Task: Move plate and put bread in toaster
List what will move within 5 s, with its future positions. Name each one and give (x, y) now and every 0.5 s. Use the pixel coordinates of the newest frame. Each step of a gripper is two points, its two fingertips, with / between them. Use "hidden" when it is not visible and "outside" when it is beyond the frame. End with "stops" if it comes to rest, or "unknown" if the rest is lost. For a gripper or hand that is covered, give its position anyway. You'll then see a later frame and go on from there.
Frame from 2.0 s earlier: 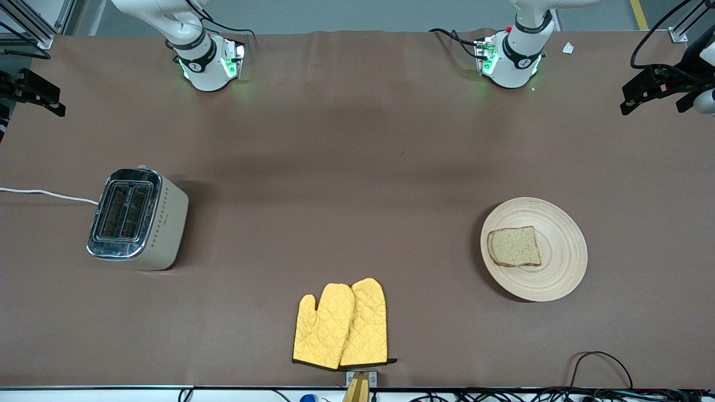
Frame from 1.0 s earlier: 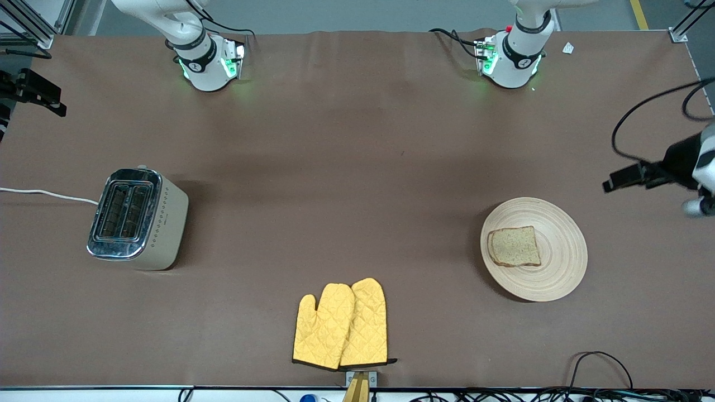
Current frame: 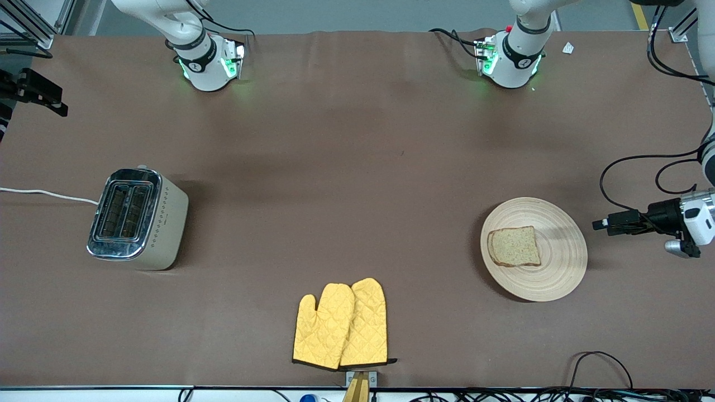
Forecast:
round wooden plate: (534, 249) (534, 249) (534, 249) (534, 249) (534, 249) (528, 249) (518, 248) (461, 243) (401, 238) (340, 240) (322, 233)
slice of bread: (514, 247) (514, 247) (514, 247) (514, 247) (514, 247) (507, 245) (496, 242) (440, 237) (381, 231) (321, 232) (304, 226)
robot's left gripper: (594, 227)/(608, 233) (591, 234)/(600, 239) (586, 237)/(593, 242) (581, 236)/(588, 241) (576, 233)/(580, 238) (574, 236)/(575, 238) (564, 237)/(564, 237) (521, 239)/(521, 239) (454, 234)/(455, 234) (383, 232)/(384, 232) (367, 223)/(368, 224)

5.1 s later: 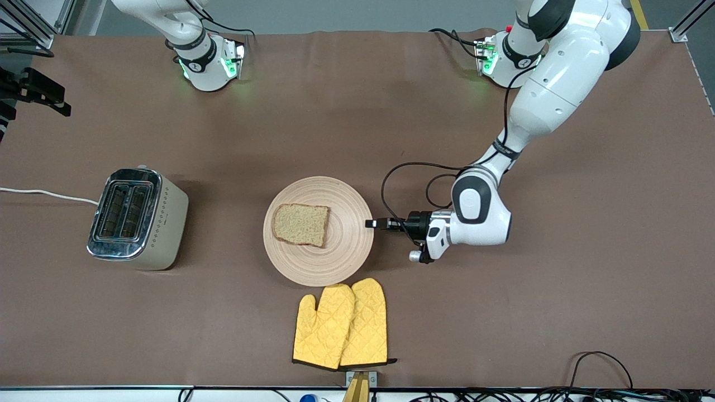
robot's left gripper: (364, 223)/(366, 223) (364, 216)/(365, 216) (366, 213)/(373, 215) (392, 235)/(404, 233) (469, 233)/(491, 228) (555, 191)/(592, 186) (595, 155)/(644, 149) (613, 122)/(665, 116) (597, 135)/(645, 132) (594, 141)/(641, 138) (594, 141)/(641, 139)
robot's right gripper: (17, 115)/(68, 112) (17, 115)/(68, 112) (17, 115)/(68, 112) (17, 115)/(68, 112) (27, 116)/(76, 112) (69, 126)/(114, 119) (150, 153)/(186, 150) (208, 173)/(239, 172) (247, 193)/(278, 192) (268, 206)/(298, 204) (266, 202)/(295, 202)

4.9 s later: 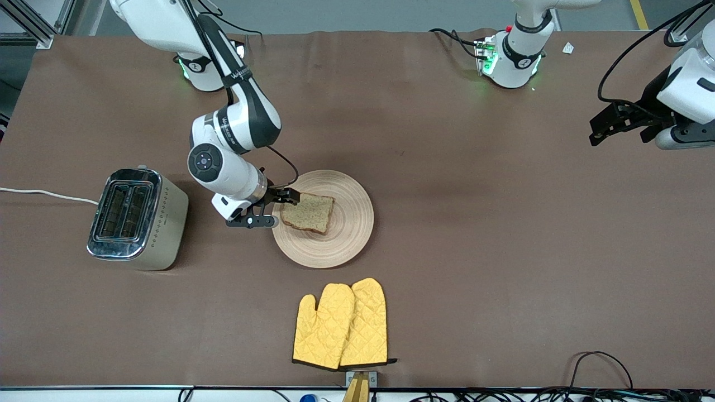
slice of bread: (307, 212) (307, 212) (307, 212) (307, 212) (307, 212) (307, 212) (307, 212) (309, 210) (314, 203) (310, 195) (253, 198)
robot's right gripper: (265, 203)/(294, 202) (271, 202)/(299, 202) (276, 205)/(295, 205) (278, 207)/(295, 206) (278, 210)/(294, 209) (280, 210)/(294, 209) (282, 210)/(293, 209) (287, 210)/(289, 210) (288, 210)/(290, 210) (290, 185)/(292, 186) (226, 183)/(229, 184)

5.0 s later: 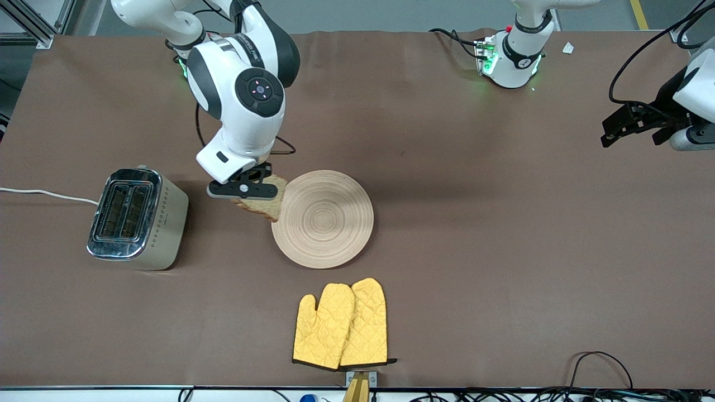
slice of bread: (260, 197) (169, 211) (121, 211) (110, 212) (122, 207) (127, 204) (129, 204) (131, 206) (134, 213) stops
robot's left gripper: (606, 143)/(653, 141) (606, 143)/(653, 141) (606, 143)/(654, 140) (607, 142)/(655, 140) (609, 142)/(657, 140) (615, 143)/(662, 140) (620, 143)/(667, 140) (621, 143)/(667, 140) (624, 142)/(671, 139) (625, 141)/(672, 138) (618, 134)/(666, 132)
robot's right gripper: (233, 183)/(236, 183) (146, 188)/(149, 188) (86, 199)/(88, 200) (94, 202)/(97, 202) (108, 194)/(110, 194) (121, 180)/(123, 180) (117, 185)/(119, 185) (112, 193)/(120, 194) (103, 191)/(135, 200) (106, 176)/(148, 190) (70, 145)/(119, 163)

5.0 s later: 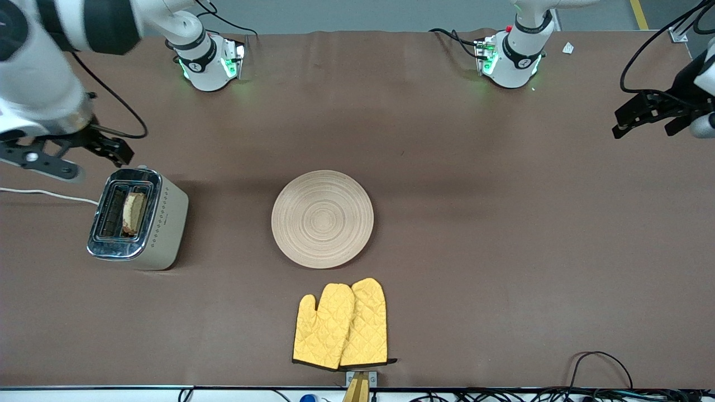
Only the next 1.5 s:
robot's right gripper: (68, 146)/(117, 163) (57, 154)/(107, 162) (49, 158)/(98, 164) (17, 158)/(65, 162)

